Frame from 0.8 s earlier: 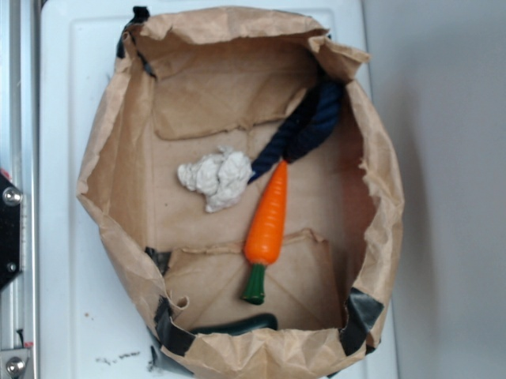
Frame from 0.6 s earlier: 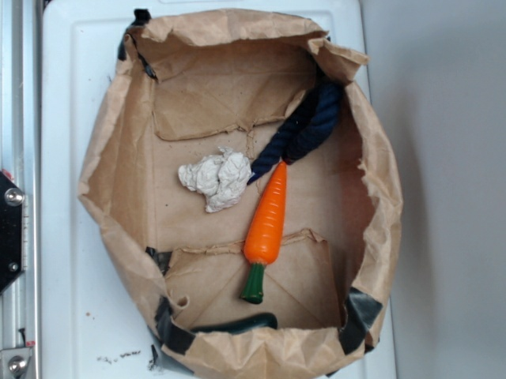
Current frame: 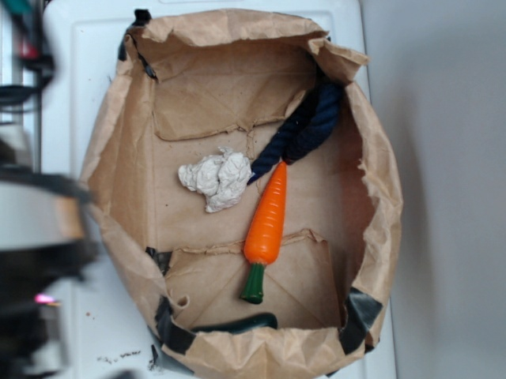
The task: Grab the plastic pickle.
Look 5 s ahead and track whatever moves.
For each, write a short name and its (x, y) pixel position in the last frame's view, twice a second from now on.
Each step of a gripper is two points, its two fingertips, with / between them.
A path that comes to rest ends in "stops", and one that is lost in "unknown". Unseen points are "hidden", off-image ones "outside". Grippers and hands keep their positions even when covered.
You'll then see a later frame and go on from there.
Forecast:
dark green plastic pickle: (234, 327) (234, 327) (234, 327) (234, 327) (234, 327) hidden hidden hidden hidden hidden (267, 245)
orange plastic carrot: (266, 230) (266, 230) (266, 230) (266, 230) (266, 230) (276, 231) (306, 235) (303, 236) stops
black robot gripper: outside (241, 130)/(236, 265) (231, 138)/(226, 266) (222, 198)/(218, 312) (236, 257)/(225, 341) (247, 294)/(244, 336) (291, 304)/(289, 336) (230, 299)/(227, 332) (174, 292)/(173, 327) (190, 269)/(190, 307) (253, 236)/(254, 276)

